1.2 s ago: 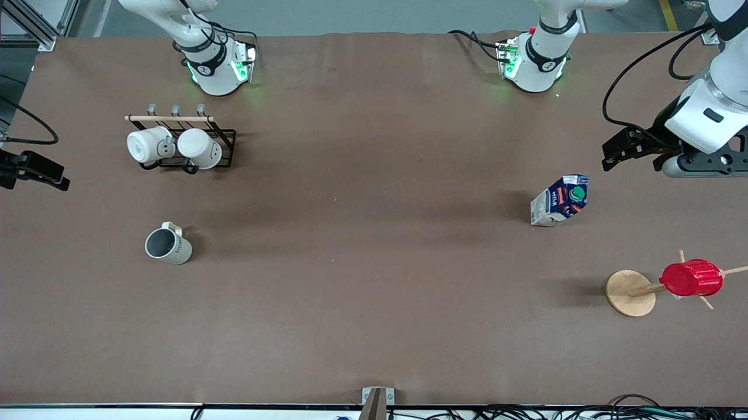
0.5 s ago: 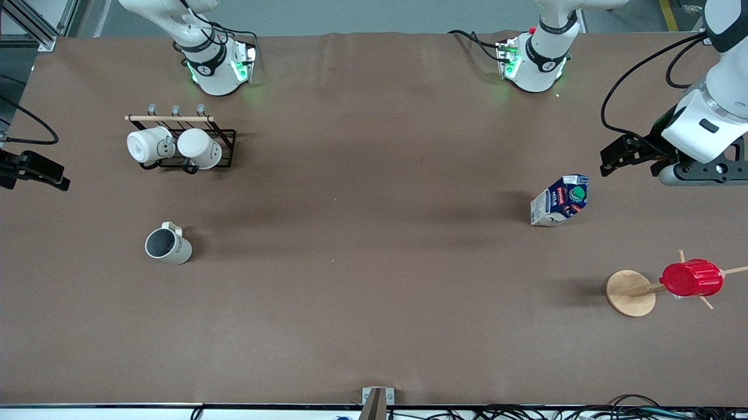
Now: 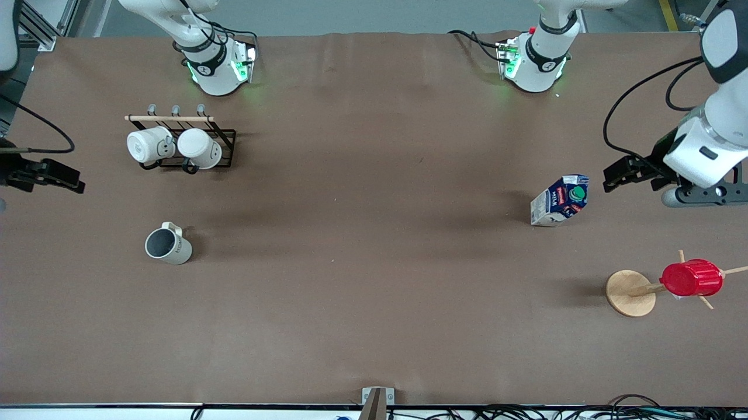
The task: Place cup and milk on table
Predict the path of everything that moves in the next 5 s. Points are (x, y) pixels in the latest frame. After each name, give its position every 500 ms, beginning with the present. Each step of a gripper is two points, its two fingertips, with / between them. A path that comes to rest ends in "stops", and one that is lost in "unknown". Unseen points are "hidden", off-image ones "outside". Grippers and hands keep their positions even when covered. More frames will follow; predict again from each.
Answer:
grey mug: (168, 244) (168, 244) (168, 244) (168, 244) (168, 245) (211, 237) (285, 221) (354, 206) (367, 202) stops
blue and white milk carton: (559, 201) (559, 201) (559, 201) (559, 201) (559, 201) (563, 205) (569, 213) (576, 221) (539, 219) (483, 213) (430, 203)
robot's left gripper: (607, 188)/(651, 187) (587, 209)/(626, 208) (565, 205)/(600, 205) (558, 199)/(591, 199) (559, 197)/(583, 197) (563, 197)/(577, 197) (577, 208)/(581, 208) (587, 214)/(591, 214) (561, 216)/(565, 216) (489, 210)/(493, 210) (435, 196)/(439, 196)
robot's right gripper: (34, 187)/(81, 189) (97, 213)/(136, 212) (121, 233)/(155, 232) (136, 242)/(164, 242) (152, 246)/(155, 246) (161, 251)/(162, 251) (254, 232)/(255, 232) (342, 203)/(343, 203) (357, 199)/(359, 199) (352, 194)/(372, 197) (271, 192)/(307, 202)

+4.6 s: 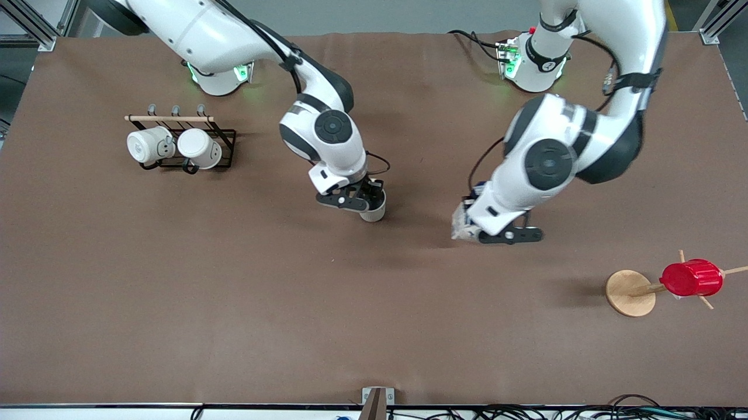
blue and white milk carton: (473, 212) (427, 202) hidden hidden hidden hidden (406, 191) stops
robot's left gripper: (478, 209)/(482, 208) (432, 195)/(437, 195) (416, 197)/(421, 196) (411, 195)/(417, 194) (404, 191)/(412, 191) (395, 189)/(427, 188) (440, 177)/(477, 174) (527, 170)/(567, 168) (559, 168)/(602, 167) (577, 172)/(621, 170) (594, 172)/(640, 170)
robot's right gripper: (347, 193)/(370, 198) (256, 193)/(293, 203) (86, 193)/(130, 194) outside/(52, 163) (10, 168)/(61, 165) (10, 168)/(61, 165) (12, 168)/(63, 166) stops

